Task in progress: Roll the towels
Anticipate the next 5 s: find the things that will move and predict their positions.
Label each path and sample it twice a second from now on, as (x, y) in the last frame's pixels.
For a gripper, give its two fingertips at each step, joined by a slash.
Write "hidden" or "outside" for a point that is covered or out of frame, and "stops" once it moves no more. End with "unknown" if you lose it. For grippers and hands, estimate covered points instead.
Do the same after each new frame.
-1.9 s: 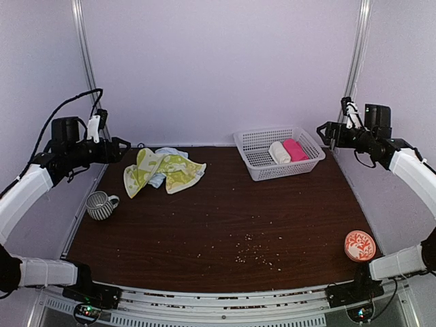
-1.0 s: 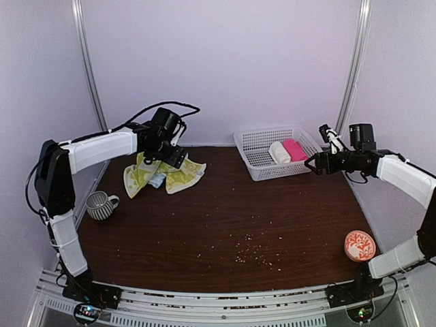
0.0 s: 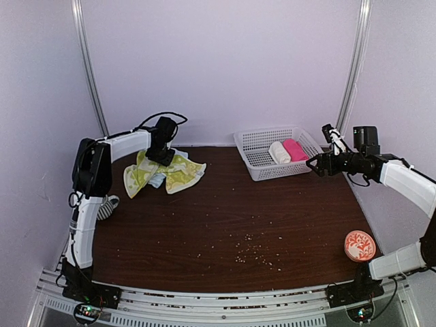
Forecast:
green and white patterned towel: (163, 171) (167, 171) (200, 172) (205, 218) (201, 227) (194, 229) (196, 227) (224, 215) (215, 232) stops
robot's left gripper: (158, 159)/(166, 162) (163, 148)/(163, 148) (197, 110)/(197, 110) (186, 194)/(186, 194) (164, 223)/(164, 223) (152, 209)/(152, 209) (151, 206)/(151, 206) (164, 186)/(164, 186) (175, 189)/(175, 189) (174, 197)/(174, 197) (174, 198)/(174, 198)
robot's right gripper: (307, 162)/(323, 157) (307, 164)/(323, 159) (308, 146)/(323, 139) (291, 170)/(300, 159) (257, 212)/(261, 201) (225, 205)/(233, 196) (246, 206)/(246, 205) (288, 196)/(288, 196) (292, 213)/(296, 207) (303, 217)/(306, 209) (289, 244)/(293, 229)

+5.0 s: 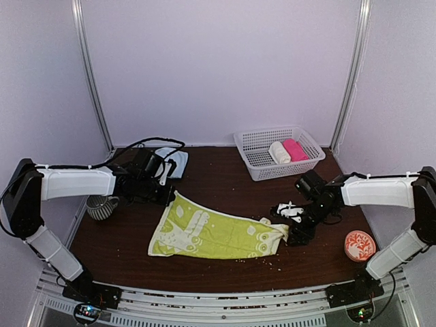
robot's left gripper: (174, 197)/(174, 197) (172, 202)/(172, 202) (171, 203)/(171, 203) (172, 204)/(172, 204) (172, 204)/(172, 204) (172, 209)/(172, 209) (172, 210)/(172, 210) (171, 209)/(171, 209) (159, 197)/(168, 195) (168, 203)/(176, 204) (170, 208)/(174, 209)
robot's right gripper: (287, 244)/(292, 228) (293, 207)/(303, 196) (297, 212)/(305, 204) (290, 219)/(296, 211) (291, 214)/(292, 213) (291, 211)/(293, 210) (289, 214)/(293, 209) (291, 213)/(292, 213) stops

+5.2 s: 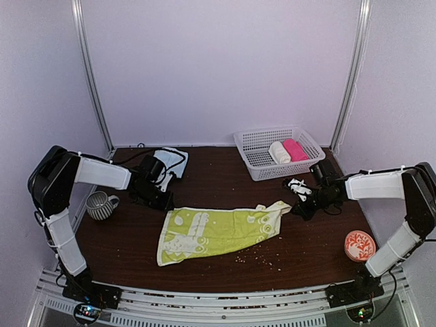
green and white patterned towel: (217, 232) (222, 221) (238, 159) (233, 187) (232, 216) (238, 197) (234, 205) (225, 230) (225, 230) (229, 232) (240, 238)
robot's left gripper: (172, 208)/(174, 208) (171, 200)/(171, 200) (158, 133)/(158, 133) (147, 154)/(147, 154) (157, 177)/(157, 177) (160, 149)/(160, 149) (153, 212)/(159, 215) (154, 204)/(163, 204) (166, 212)/(166, 212) (161, 213)/(161, 213) (161, 206)/(170, 207)
robot's right gripper: (292, 211)/(292, 210) (295, 196)/(295, 196) (317, 130)/(317, 130) (335, 166)/(336, 165) (325, 188)/(325, 187) (324, 162)/(325, 162) (336, 238)/(337, 218) (308, 201)/(311, 195) (284, 234)/(286, 226) (290, 247)/(290, 241) (302, 245)/(302, 234)

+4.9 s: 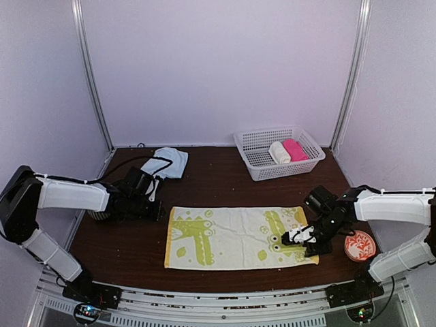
green and white patterned towel: (240, 238) (240, 238) (240, 238) (241, 237) (247, 234) (249, 232) (249, 232) (249, 232) (247, 226) (246, 217) (245, 221)
robot's left gripper: (159, 212)/(166, 213) (164, 207)/(177, 208) (165, 210)/(177, 211) (165, 210)/(176, 211) (163, 206)/(176, 208) (170, 206)/(180, 205) (180, 203)/(186, 203) (187, 205)/(188, 205) (185, 191)/(185, 191) (180, 188)/(180, 188) (180, 196)/(180, 196)
robot's right gripper: (306, 256)/(305, 246) (301, 208)/(305, 203) (301, 210)/(307, 207) (296, 210)/(300, 208) (305, 205)/(305, 204) (307, 205)/(308, 205) (306, 204)/(307, 204) (306, 204)/(306, 204) (308, 193)/(308, 192) (309, 191)/(310, 191) (310, 199)/(310, 199)

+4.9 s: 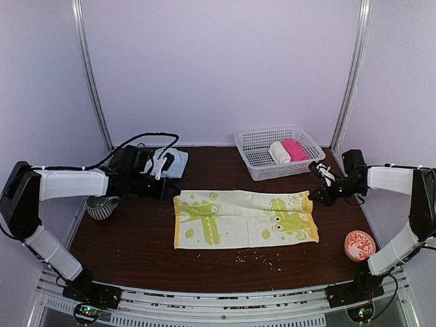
green and white patterned towel: (245, 219) (246, 226) (247, 232) (248, 234) (248, 238) (247, 241) (247, 242) (247, 242) (247, 239) (247, 227) (247, 226)
robot's left gripper: (180, 192)/(180, 192) (178, 206)/(178, 206) (180, 222)/(180, 222) (179, 225)/(179, 225) (180, 223)/(180, 223) (175, 238)/(180, 240) (185, 220)/(186, 220) (189, 222)/(189, 222) (184, 230)/(184, 230) (184, 220)/(184, 220) (177, 212)/(184, 213)
robot's right gripper: (309, 196)/(310, 196) (313, 206)/(313, 206) (314, 218)/(314, 217) (317, 222)/(317, 222) (320, 229)/(320, 228) (331, 262)/(327, 254) (323, 224)/(323, 220) (313, 220)/(314, 218) (309, 228)/(309, 227) (303, 203)/(304, 202) (309, 192)/(314, 187)

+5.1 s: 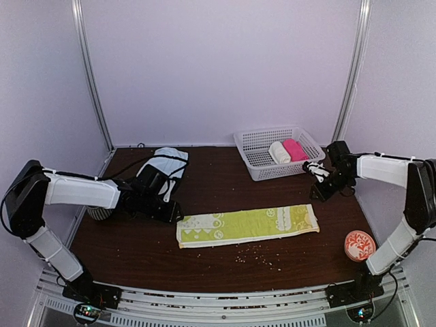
green and white patterned towel: (247, 225) (247, 225) (250, 223) (255, 220) (259, 216) (252, 218) (246, 220) (241, 222) (237, 225) stops
robot's left gripper: (175, 215)/(183, 217) (176, 221)/(184, 223) (175, 221)/(184, 222) (174, 221)/(183, 223) (174, 222)/(183, 224) (178, 223)/(185, 225) (186, 226)/(192, 227) (190, 226)/(195, 228) stops
robot's right gripper: (310, 197)/(316, 193) (308, 219)/(315, 215) (311, 217)/(316, 215) (323, 206)/(324, 206) (315, 191)/(316, 191) (293, 199)/(294, 199) (269, 203)/(269, 203) (248, 203)/(249, 203) (233, 213)/(234, 213) (224, 220)/(225, 220) (218, 223)/(220, 223)

